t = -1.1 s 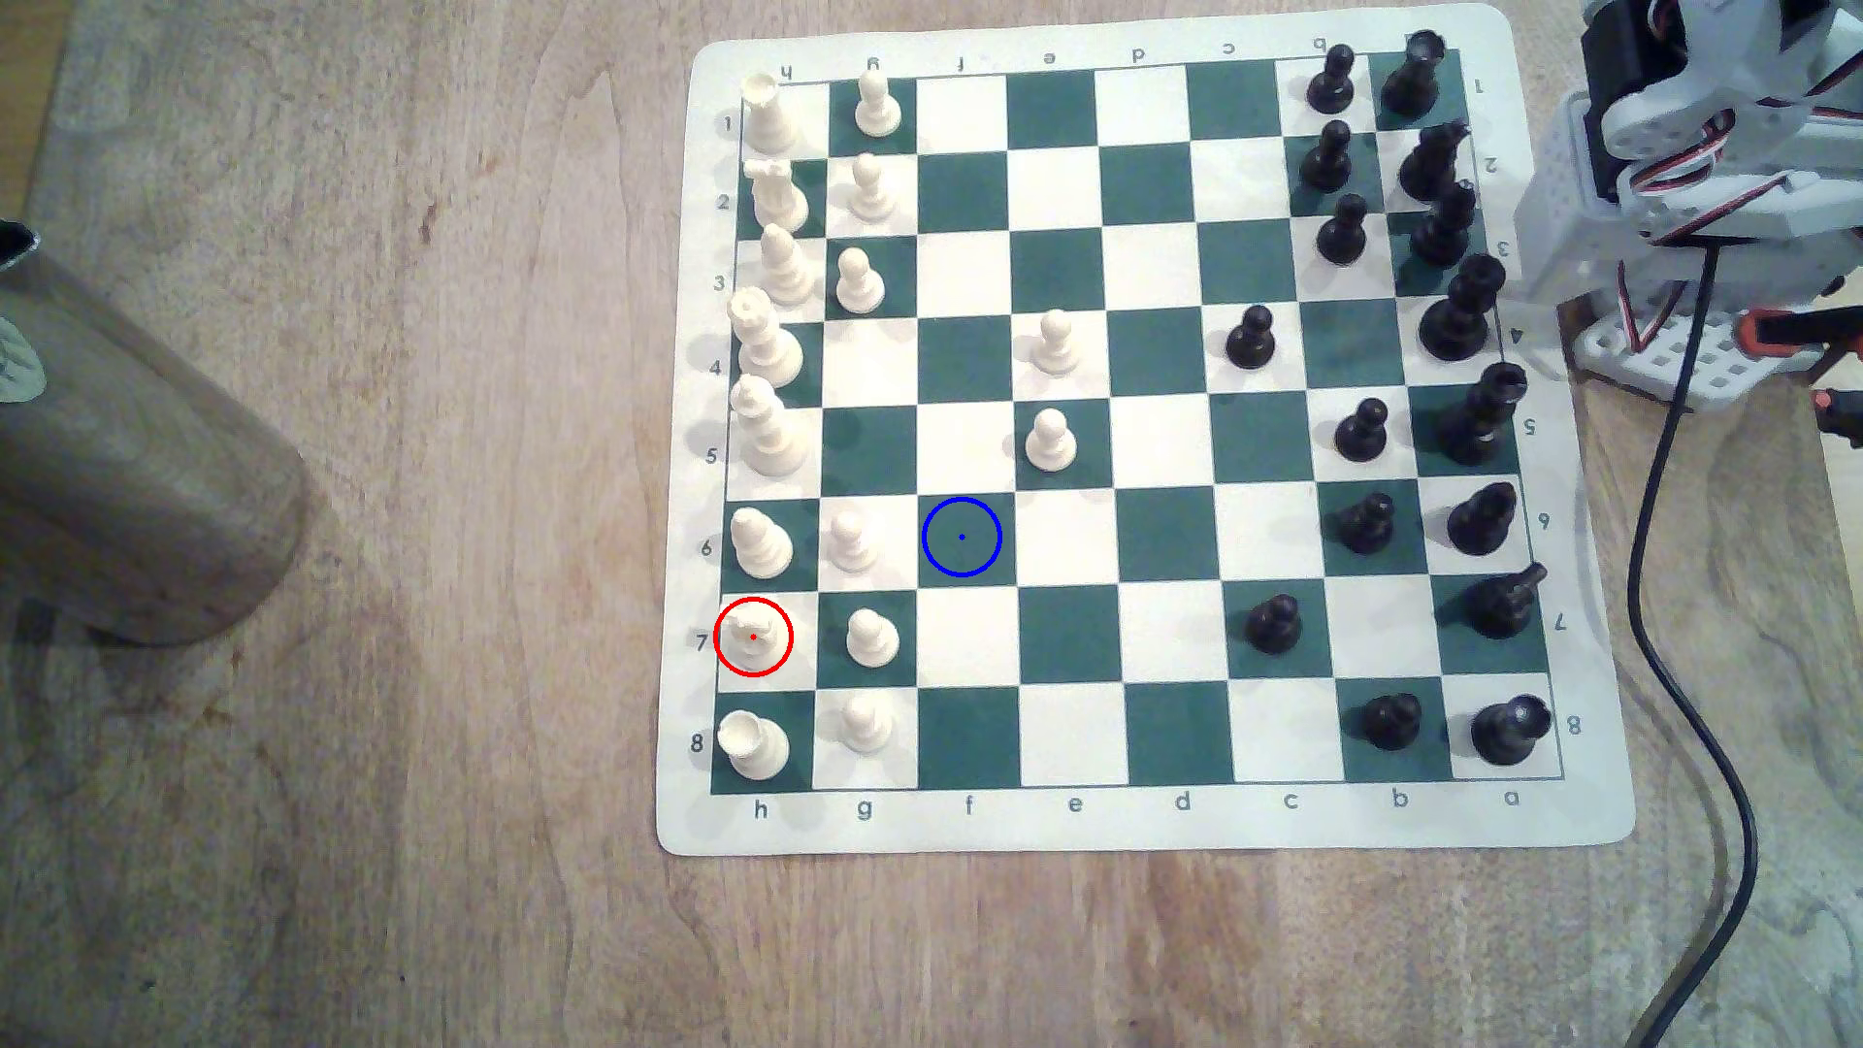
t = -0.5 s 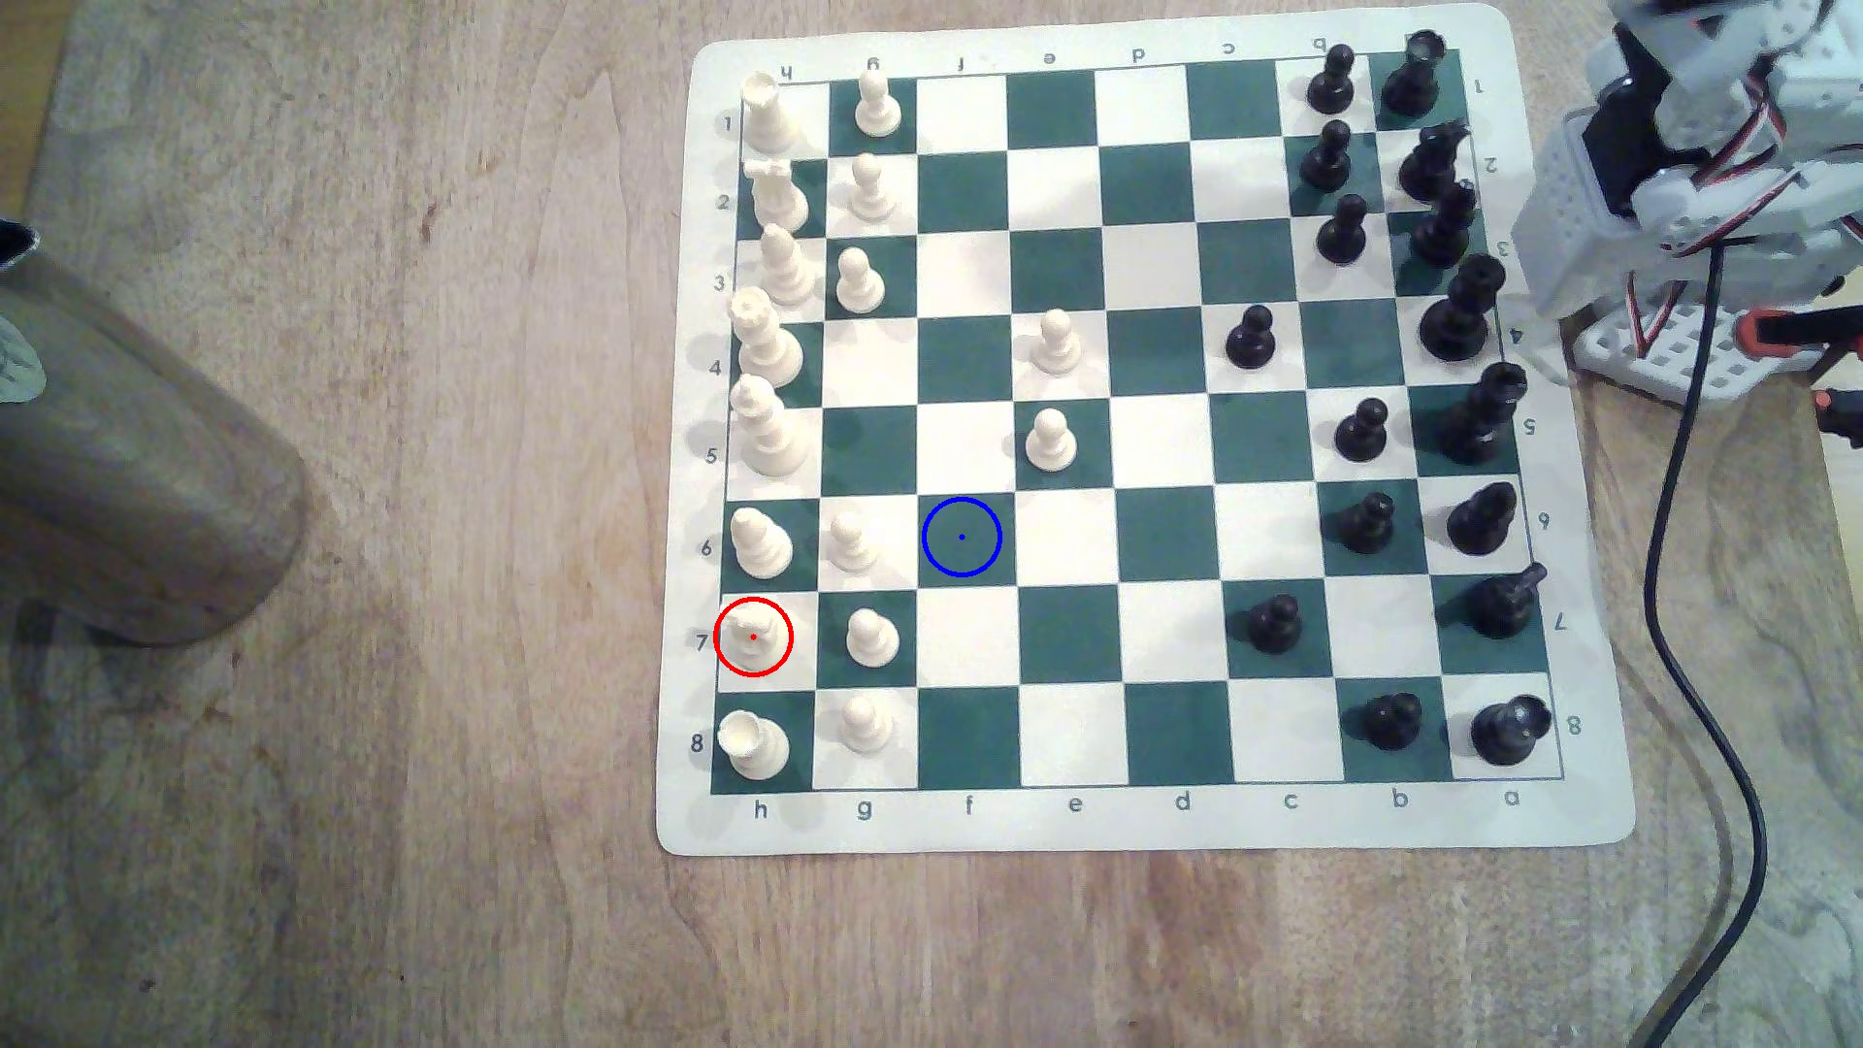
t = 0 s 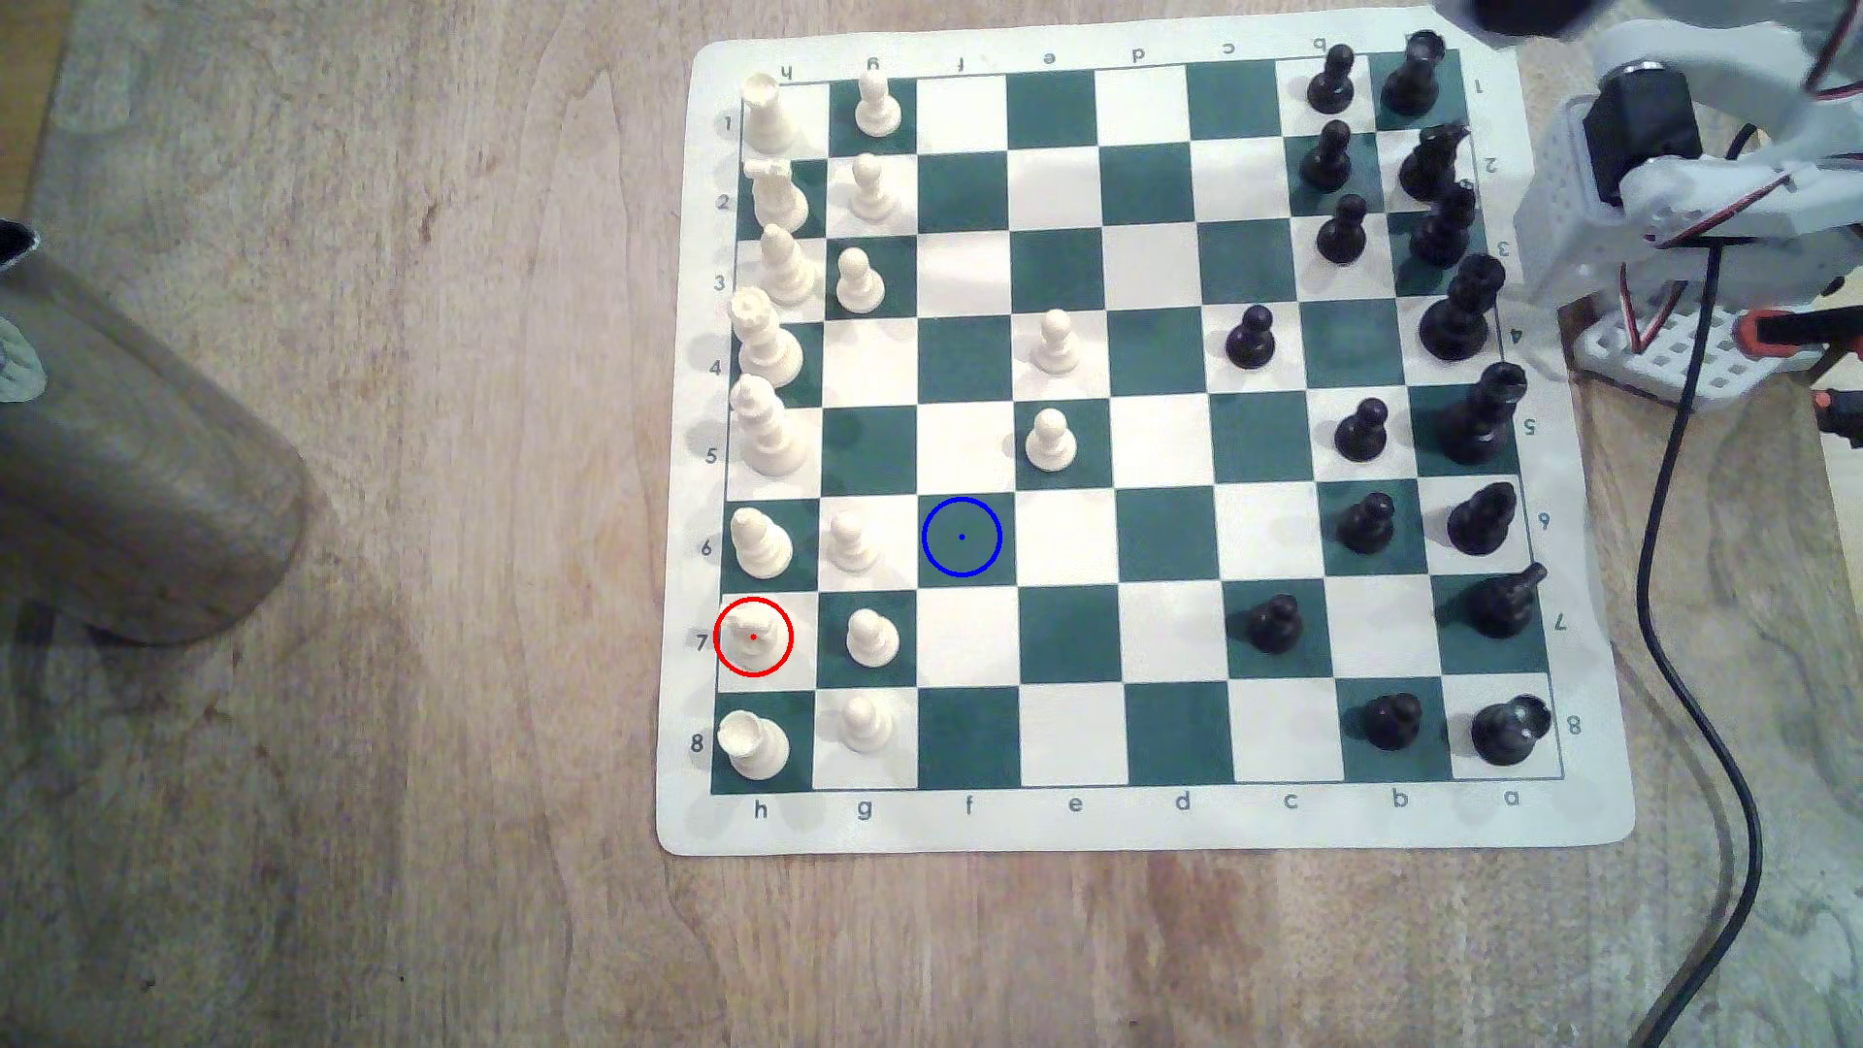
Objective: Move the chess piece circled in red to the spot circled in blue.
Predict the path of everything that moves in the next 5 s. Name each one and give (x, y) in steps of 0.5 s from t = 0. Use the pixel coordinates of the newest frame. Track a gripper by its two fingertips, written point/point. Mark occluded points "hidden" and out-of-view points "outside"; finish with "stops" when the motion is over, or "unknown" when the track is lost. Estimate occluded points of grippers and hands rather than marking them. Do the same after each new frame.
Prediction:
gripper: outside (1083, 224)/(1081, 219) (1008, 466)/(1008, 466) (869, 497)/(866, 471) (781, 577)/(779, 544) (733, 627)/(731, 595) (714, 648)/(714, 618) (708, 644)/(707, 614) (713, 649)/(712, 618) (714, 649)/(714, 626) (702, 651)/(702, 644)

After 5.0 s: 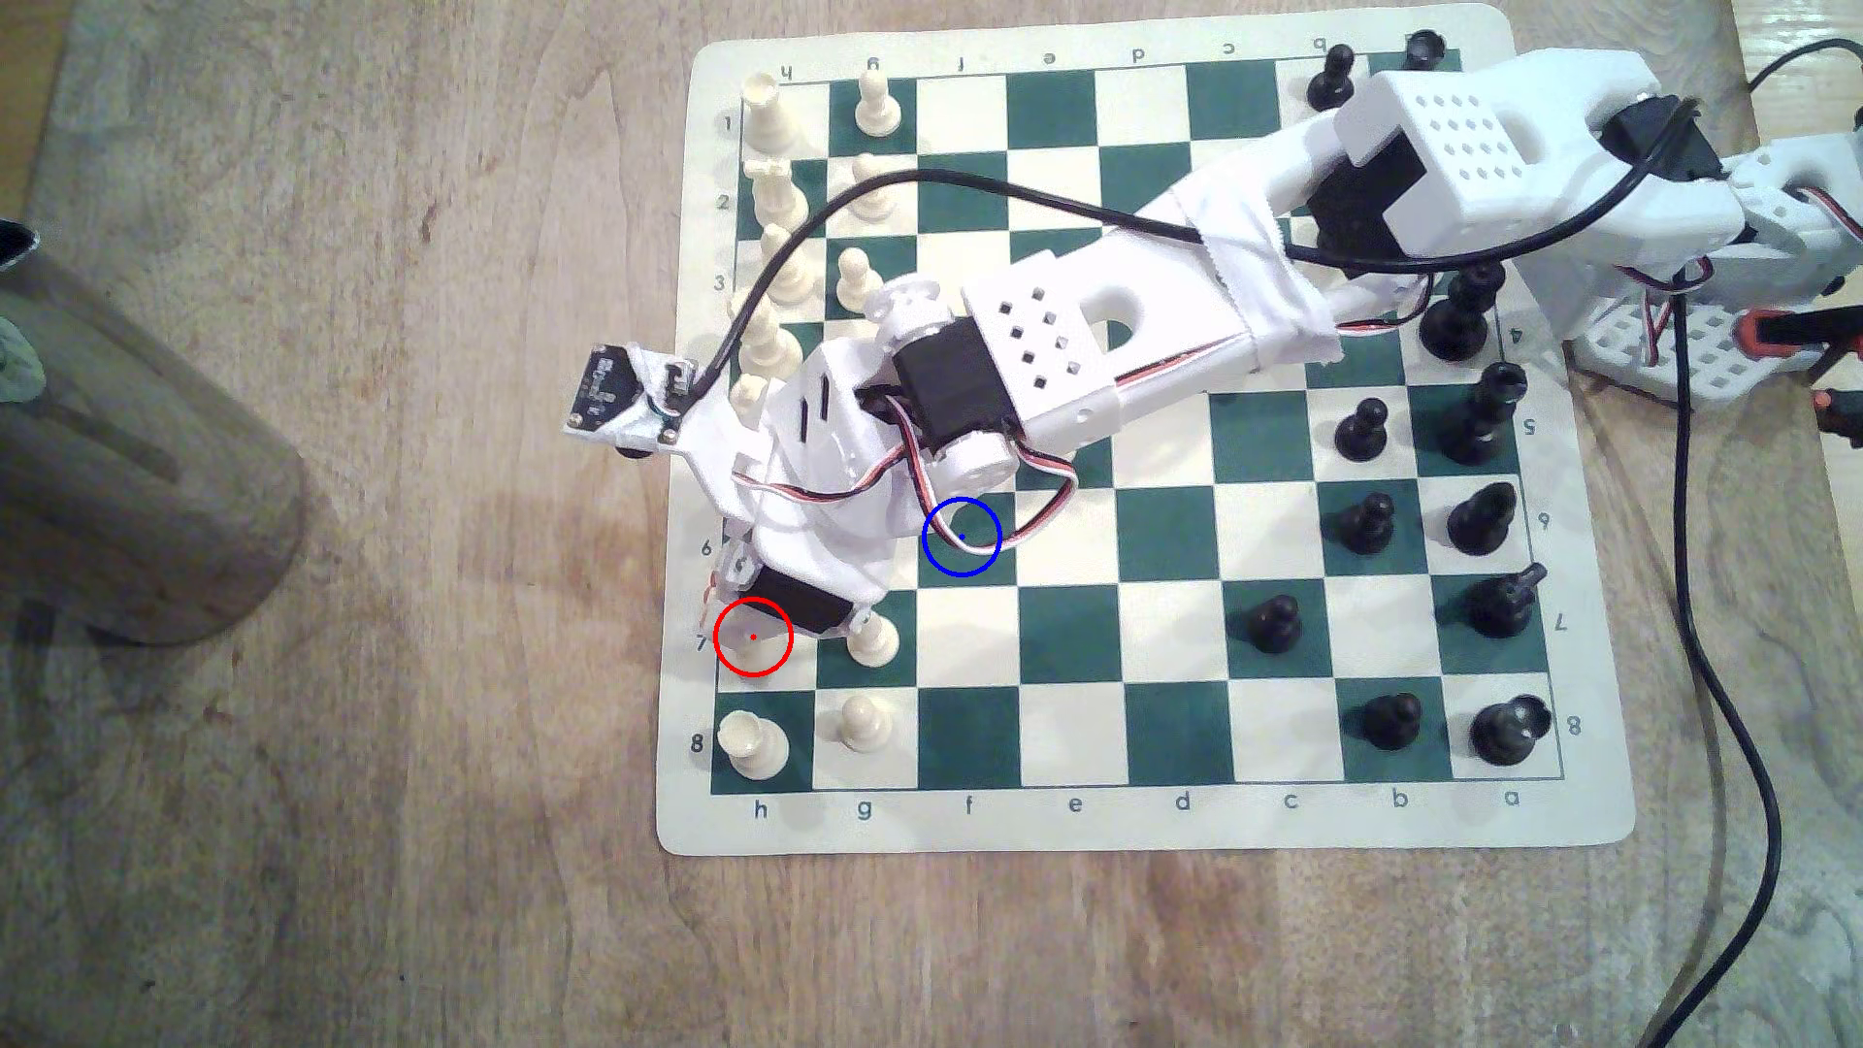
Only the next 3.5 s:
white chess knight: (751, 632) (719, 553) (920, 512) (954, 525) (989, 529) (970, 523) stops
gripper: (702, 651)/(702, 644) (668, 574)/(667, 566) (869, 532)/(867, 524) (923, 558)/(921, 550) (952, 555)/(949, 548) (924, 554)/(922, 547) stops

